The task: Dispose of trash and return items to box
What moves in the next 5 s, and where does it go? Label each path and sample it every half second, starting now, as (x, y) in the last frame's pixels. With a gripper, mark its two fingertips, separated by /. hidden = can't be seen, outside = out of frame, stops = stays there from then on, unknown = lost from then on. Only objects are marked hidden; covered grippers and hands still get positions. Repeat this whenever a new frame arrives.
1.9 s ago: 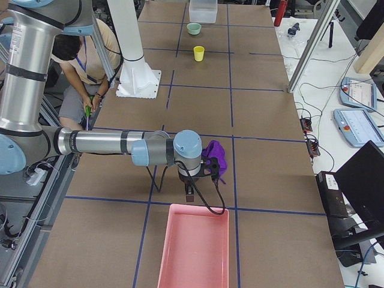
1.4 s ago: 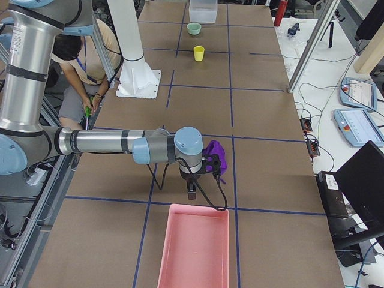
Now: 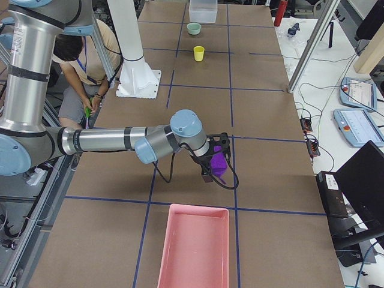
yellow cup: (199, 53) (199, 53) (199, 53) (199, 53) (199, 53) (199, 53) (203, 43) (210, 25) (213, 11) (210, 9) (207, 6)
robot's left gripper: outside/(228, 1) (226, 15)/(222, 19) (214, 32)/(214, 34) (206, 43)/(207, 45) (202, 46)/(203, 48) (200, 49)/(200, 50) (201, 48)/(201, 48) (211, 26)/(211, 26) (215, 2)/(215, 2) outside (209, 1)/(209, 1)

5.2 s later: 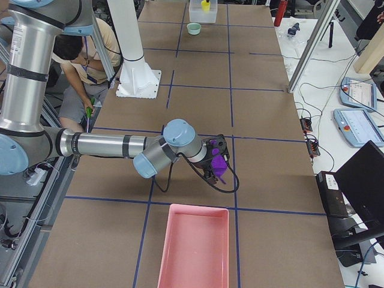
yellow cup: (206, 5) (205, 8) (204, 12) stops
purple cloth: (214, 159) (214, 159) (214, 159) (214, 159) (214, 159) (214, 159) (214, 159) (214, 159) (217, 164) (218, 177) (208, 208)
robot's left gripper: (207, 5)/(207, 5) (204, 9)/(204, 9) (203, 10)/(203, 10) (207, 7)/(201, 11) (216, 2)/(209, 7) outside/(216, 3) outside/(216, 3) outside/(216, 3) outside/(216, 3) outside/(218, 0) outside/(221, 1)
robot's right gripper: (211, 160)/(216, 180) (211, 160)/(216, 180) (211, 160)/(216, 180) (212, 159)/(216, 179) (214, 140)/(219, 159) (212, 137)/(216, 153) (215, 137)/(219, 151) (213, 142)/(217, 154) (218, 153)/(219, 154) (224, 165)/(225, 165) (213, 201)/(214, 202)

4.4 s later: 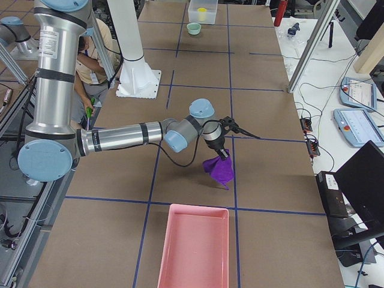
pale green bowl: (194, 28) (194, 28) (194, 28) (194, 28) (194, 28) (194, 28) (194, 28) (194, 28) (194, 28) (198, 21) (206, 6)
purple cloth: (220, 169) (211, 200) (201, 231) (194, 254) stops
robot's left gripper: outside/(217, 1) outside/(220, 0) outside/(223, 3) (224, 3)/(220, 8) (211, 11)/(208, 16) (206, 19)/(203, 23) (201, 24)/(198, 28) (199, 27)/(197, 30) (197, 29)/(197, 29) (199, 19)/(199, 20) (208, 3)/(208, 3)
robot's right gripper: (224, 160)/(224, 160) (219, 188)/(220, 189) (198, 209)/(203, 221) (211, 172)/(214, 194) (214, 161)/(218, 181) stops

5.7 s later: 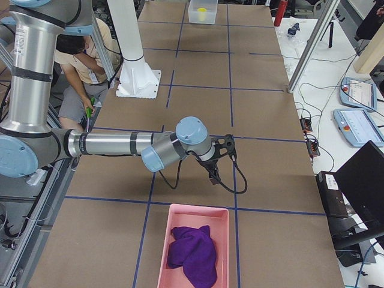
robot's left gripper: outside outside outside outside/(202, 0) outside outside outside stops
robot's right gripper: (214, 159)/(218, 179) (214, 160)/(218, 180) (214, 160)/(218, 180) (214, 160)/(218, 180) (215, 159)/(219, 179) (214, 159)/(219, 179) (211, 161)/(215, 180) (202, 170)/(205, 189) (204, 168)/(206, 188) (198, 176)/(199, 196) (196, 179)/(196, 200)

